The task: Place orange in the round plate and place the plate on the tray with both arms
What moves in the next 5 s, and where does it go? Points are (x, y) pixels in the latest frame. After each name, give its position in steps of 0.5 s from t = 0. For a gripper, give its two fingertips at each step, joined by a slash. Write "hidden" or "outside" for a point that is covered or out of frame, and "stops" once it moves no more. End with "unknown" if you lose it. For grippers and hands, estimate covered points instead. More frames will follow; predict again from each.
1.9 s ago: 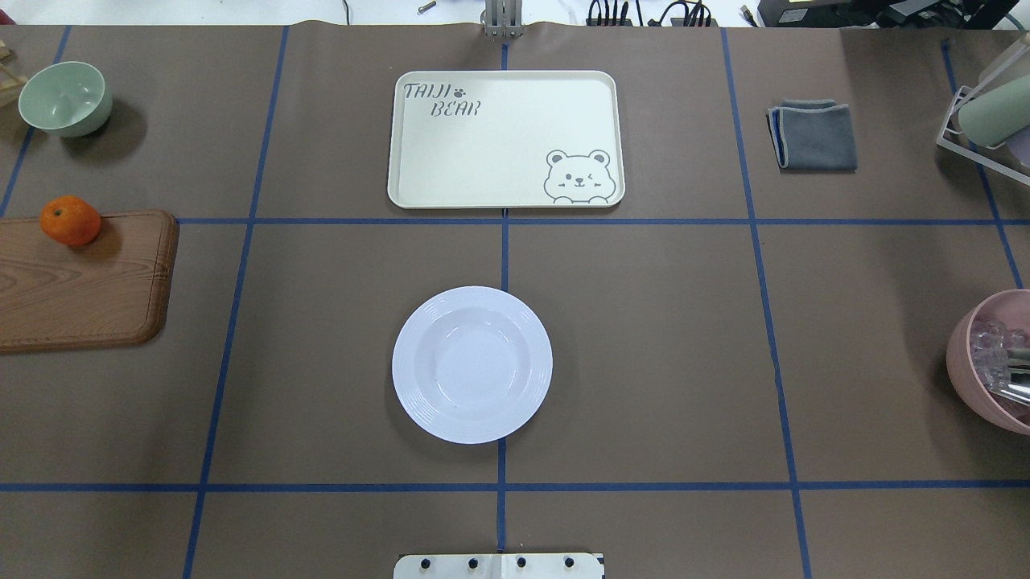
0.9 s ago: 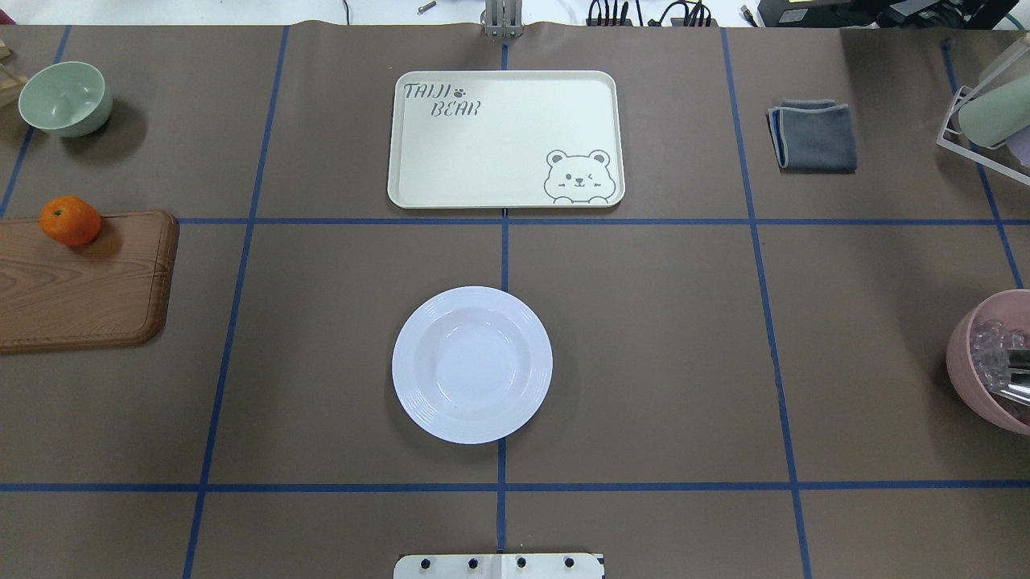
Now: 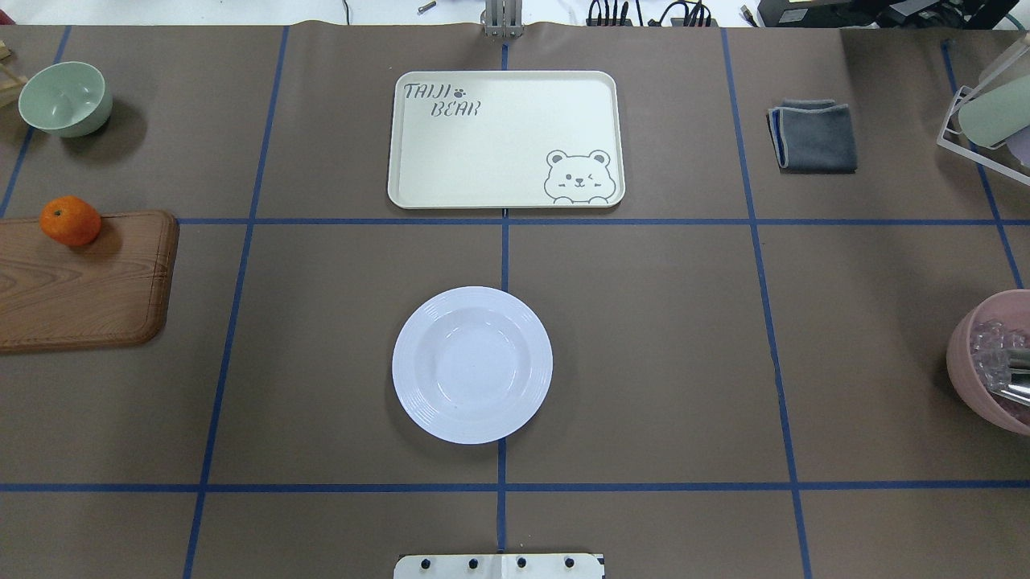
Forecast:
orange: (71, 220) (71, 220) (71, 220) (71, 220) (71, 220) (77, 220) (134, 190) (269, 201) (416, 265) (471, 338) (479, 359)
robot's left gripper: outside outside outside/(45, 207) (23, 203)/(79, 216) (48, 209)/(102, 223) (58, 216)/(100, 227) (107, 186)/(149, 193) (249, 196)/(296, 195) (396, 264)/(446, 258) (450, 340)/(498, 335) (458, 363)/(506, 359)
robot's right gripper: outside (910, 139)/(974, 133) (833, 192)/(897, 195) (821, 208)/(886, 210) (821, 210)/(886, 211) (820, 210)/(884, 211) (813, 209)/(877, 210) (782, 196)/(842, 213) (731, 180)/(783, 216) (712, 181)/(762, 219) (707, 186)/(758, 224)

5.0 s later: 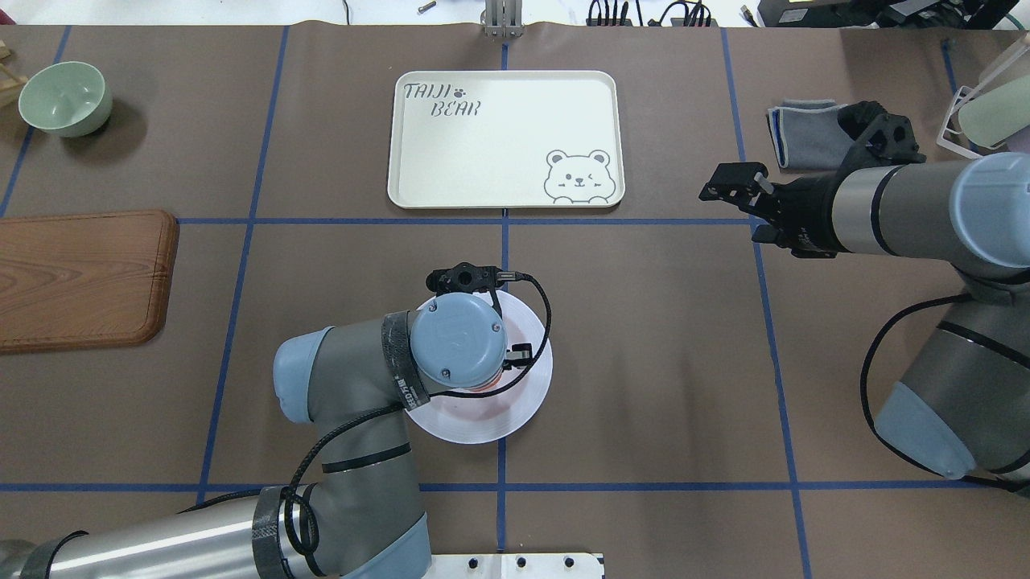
orange: (480, 360) (483, 362) (483, 362) (483, 362) (483, 362) (483, 362) (483, 362) (483, 362) (483, 362) (474, 350) (466, 321)
round white plate: (472, 363) (472, 363) (472, 363) (472, 363) (472, 363) (472, 363) (472, 363) (472, 363) (472, 363) (462, 352) (456, 331)
robot's left gripper: (458, 363)/(506, 359) (453, 359)/(516, 355) (393, 295)/(462, 296) (209, 178)/(279, 193) (23, 112)/(96, 138) outside outside outside outside outside outside
robot's right gripper: (707, 187)/(757, 224) (702, 192)/(752, 229) (681, 209)/(731, 246) (624, 265)/(671, 303) (567, 325)/(610, 366) (533, 360)/(569, 401) (533, 374)/(564, 413) (529, 379)/(555, 408) (518, 378)/(537, 402) (514, 378)/(524, 392) (510, 358)/(512, 363)

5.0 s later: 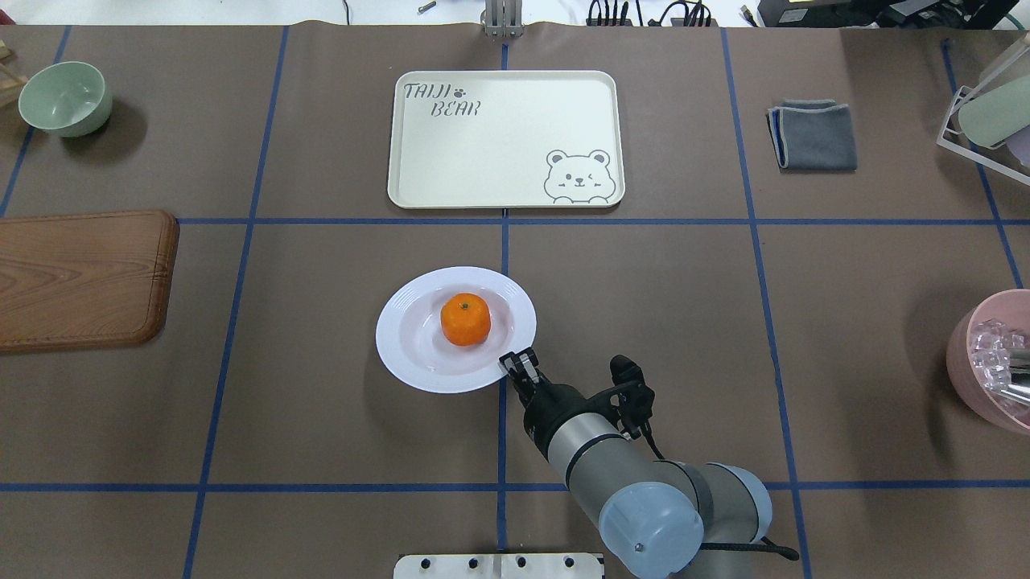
orange: (465, 318) (459, 299) (453, 267) (458, 199) (474, 141) (492, 102) (504, 93) (504, 101) (505, 109) stops
round white plate: (455, 330) (458, 317) (456, 288) (460, 221) (475, 159) (490, 116) (499, 105) (497, 115) stops
robot's right gripper: (510, 356)/(512, 360) (515, 334)/(516, 337) (514, 305)/(515, 308) (518, 242)/(518, 245) (530, 175)/(531, 178) (529, 130)/(530, 132) (534, 116)/(534, 119) (522, 131)/(525, 149) (503, 134)/(534, 178) (550, 134)/(607, 156) (734, 99)/(799, 96)

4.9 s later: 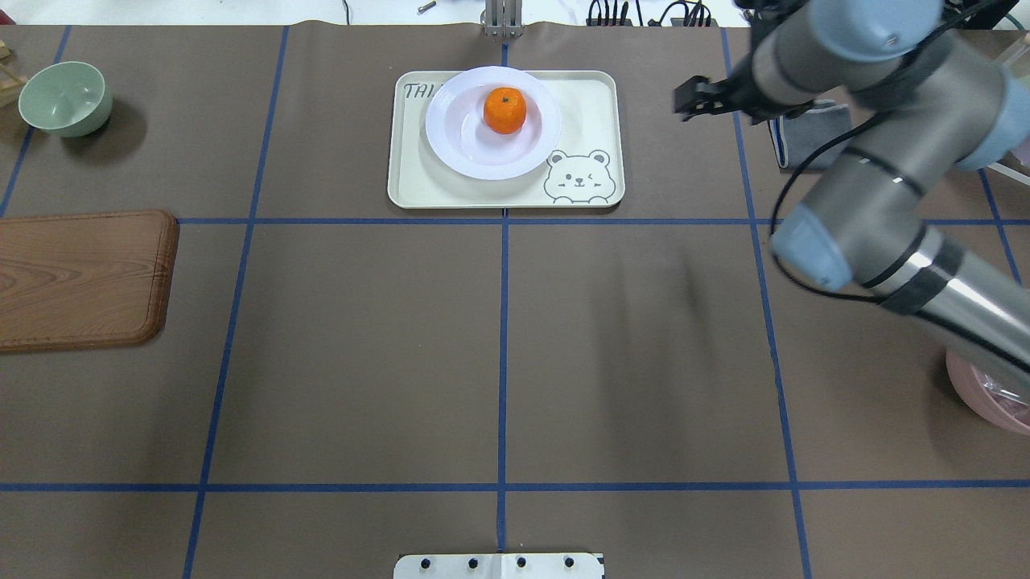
robot's right gripper: (680, 109)/(745, 112) (944, 87)/(1013, 64) outside outside outside outside outside outside outside stops

